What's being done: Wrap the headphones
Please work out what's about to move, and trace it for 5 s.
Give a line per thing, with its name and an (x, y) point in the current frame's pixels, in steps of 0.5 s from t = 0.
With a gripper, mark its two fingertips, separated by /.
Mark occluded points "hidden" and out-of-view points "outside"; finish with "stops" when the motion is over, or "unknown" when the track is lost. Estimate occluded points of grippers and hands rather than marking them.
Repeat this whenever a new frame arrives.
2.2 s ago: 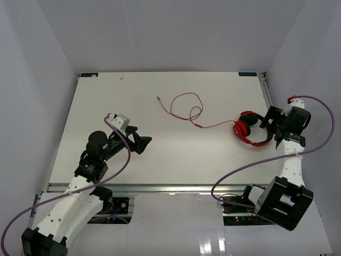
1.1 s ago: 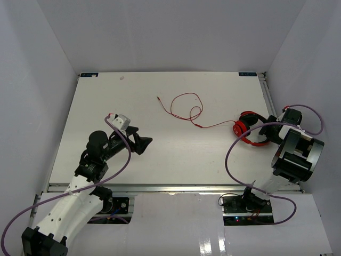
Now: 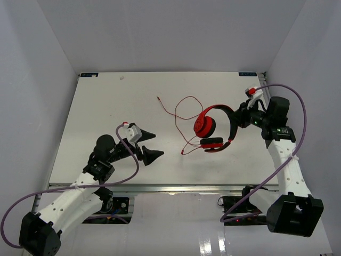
red and black headphones: (214, 129) (209, 106) (210, 93) (211, 90) (213, 91) (211, 118) (205, 137) (196, 146) (191, 151) (195, 147) (195, 145)
thin red headphone cable: (184, 122) (179, 120) (179, 120) (180, 119) (180, 117) (177, 124) (174, 126) (173, 123) (174, 120) stops
robot's left gripper: (156, 136)/(164, 152) (177, 140)/(183, 158) (178, 129)/(187, 146) (190, 126)/(198, 140) (197, 135)/(198, 137) (179, 129)/(179, 129) (173, 100)/(173, 100) (172, 110)/(172, 110) (175, 106)/(175, 106) (176, 106)/(176, 106) (176, 104)/(176, 104)
robot's right gripper: (228, 114)/(229, 114) (221, 88)/(222, 88) (223, 75)/(224, 74) (223, 70)/(223, 69) (222, 71)/(222, 70) (221, 89)/(221, 88) (213, 127)/(214, 126) (208, 123)/(209, 122) (195, 128)/(196, 127) (205, 124)/(206, 123) (206, 121)/(206, 120)

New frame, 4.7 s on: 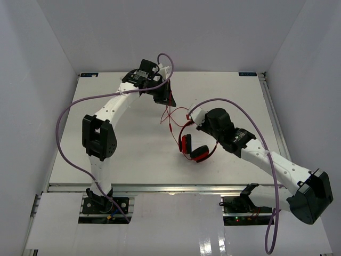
red and black headphones: (197, 144) (193, 147) (193, 148) (196, 145) (197, 142) (198, 142) (199, 138) (200, 125) (201, 103) (206, 86) (206, 86)
thin red headphone cable: (174, 119) (173, 119) (173, 118) (175, 117) (175, 116) (176, 116) (176, 116) (175, 115) (180, 122) (189, 128) (193, 131)
robot's left gripper: (176, 106)/(176, 106) (176, 104)/(176, 104) (177, 104)/(177, 104) (177, 104)/(177, 104) (177, 104)/(177, 104) (178, 104)/(178, 104) (179, 104)/(179, 104) (181, 95)/(181, 95) (193, 101)/(193, 101) (211, 113)/(211, 113) (216, 124)/(216, 124)
robot's right gripper: (207, 121)/(208, 120) (201, 123)/(202, 122) (198, 125)/(198, 124) (201, 122)/(202, 121) (202, 117)/(203, 116) (201, 119)/(202, 118) (202, 116)/(202, 115) (216, 106)/(217, 106) (221, 99)/(222, 99) (222, 92)/(222, 92) (222, 94)/(223, 94)

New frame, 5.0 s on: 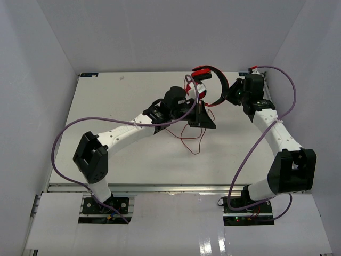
red and black headphones: (206, 86) (212, 78) (217, 80) (223, 84) (222, 81) (222, 81) (229, 94) (232, 98) (232, 99) (232, 102) (230, 103)
thin red headphone cable: (193, 131) (193, 135) (193, 138) (196, 136) (197, 135) (199, 138) (204, 145) (206, 148) stops
robot's left gripper: (215, 127)/(215, 127) (205, 156)/(205, 156) (199, 151)/(199, 151) (187, 145)/(192, 153) (188, 153)/(195, 164) (185, 139)/(194, 153) (191, 127)/(201, 142) (202, 132)/(207, 144) (186, 130)/(191, 144) (208, 140)/(210, 152) (210, 148)/(210, 148)
robot's right gripper: (223, 94)/(223, 94) (226, 85)/(226, 85) (219, 81)/(219, 81) (223, 77)/(224, 77) (226, 72)/(226, 72) (227, 72)/(227, 71) (227, 76)/(227, 75) (228, 78)/(228, 78) (228, 78)/(228, 78) (228, 79)/(228, 79) (226, 83)/(226, 83)

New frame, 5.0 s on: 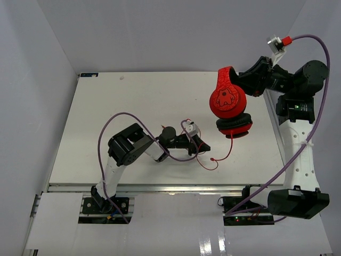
red and black headphones: (230, 103) (201, 124) (199, 133) (194, 138) (183, 130) (171, 121) (164, 125) (164, 136) (165, 145) (169, 144) (172, 141)
thin red headphone cable: (205, 148) (176, 135) (169, 120) (166, 116) (166, 115) (161, 111) (162, 112) (169, 113) (175, 112) (177, 110) (176, 109)
robot's left gripper: (210, 148)/(210, 148) (192, 120)/(192, 120) (179, 90)/(179, 90) (174, 71)/(174, 71) (173, 79)/(173, 79) (167, 61)/(167, 61) (181, 65)/(181, 65) (188, 71)/(188, 71) (198, 66)/(198, 66) (201, 60)/(201, 60) (199, 53)/(199, 53)
robot's right gripper: (226, 83)/(226, 82) (210, 103)/(210, 103) (216, 114)/(216, 114) (210, 120)/(211, 120) (202, 117)/(203, 117) (188, 114)/(189, 114) (182, 118)/(183, 118) (182, 121)/(183, 121) (181, 129)/(182, 128) (184, 133)/(185, 132) (190, 130)/(191, 129)

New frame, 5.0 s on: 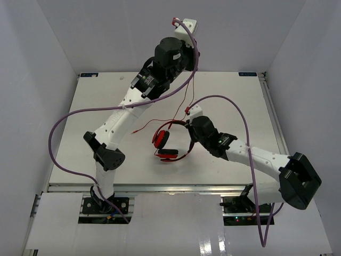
red and black headphones: (172, 141) (176, 140) (183, 132) (186, 128) (190, 131) (202, 138) (207, 124) (205, 109) (206, 99) (207, 90) (213, 85)
thin red headphone cable: (176, 109) (176, 107) (181, 102) (175, 101) (172, 107) (169, 132) (169, 141) (177, 141) (180, 140) (182, 138) (181, 132)
robot's left gripper: (199, 53)/(199, 53) (198, 52)/(198, 52) (201, 52)/(201, 52) (196, 54)/(196, 54) (187, 52)/(187, 52) (149, 74)/(151, 74) (142, 106)/(158, 107) (160, 117)/(168, 132) (165, 134)/(169, 152) (185, 135)/(187, 148) (186, 139)/(186, 139)
robot's right gripper: (190, 130)/(191, 129) (194, 130)/(194, 130) (201, 127)/(202, 126) (208, 119)/(209, 119) (207, 124)/(208, 124) (215, 119)/(216, 119) (222, 104)/(222, 104) (219, 94)/(219, 93) (221, 83)/(222, 82) (220, 77)/(220, 77) (233, 77)/(234, 77)

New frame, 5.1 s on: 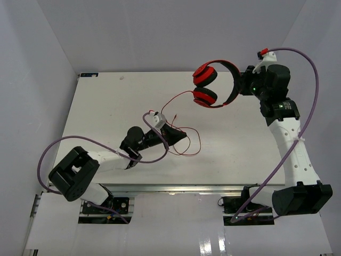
red and black headphones: (214, 84) (212, 94) (214, 93) (199, 96) (191, 137) (194, 152) (197, 148) (194, 130) (194, 116) (195, 109) (197, 83)
thin red headphone cable: (181, 131) (184, 135) (183, 138) (181, 141) (178, 149) (174, 141) (172, 140) (176, 140) (179, 140) (180, 133) (184, 123)
robot's left gripper: (187, 134)/(187, 134) (190, 135)/(190, 135) (186, 138)/(186, 138) (195, 153)/(195, 153) (191, 134)/(191, 134) (164, 121)/(164, 121) (158, 115)/(158, 115) (167, 123)/(167, 123) (192, 115)/(193, 115) (196, 125)/(197, 127) (196, 139)/(196, 139)
robot's right gripper: (234, 81)/(235, 81) (235, 87)/(236, 87) (239, 85)/(240, 85) (225, 81)/(226, 81) (199, 114)/(199, 114) (191, 126)/(191, 125) (194, 128)/(194, 127) (195, 111)/(195, 110) (197, 96)/(197, 95) (200, 91)/(200, 91) (208, 78)/(208, 78)

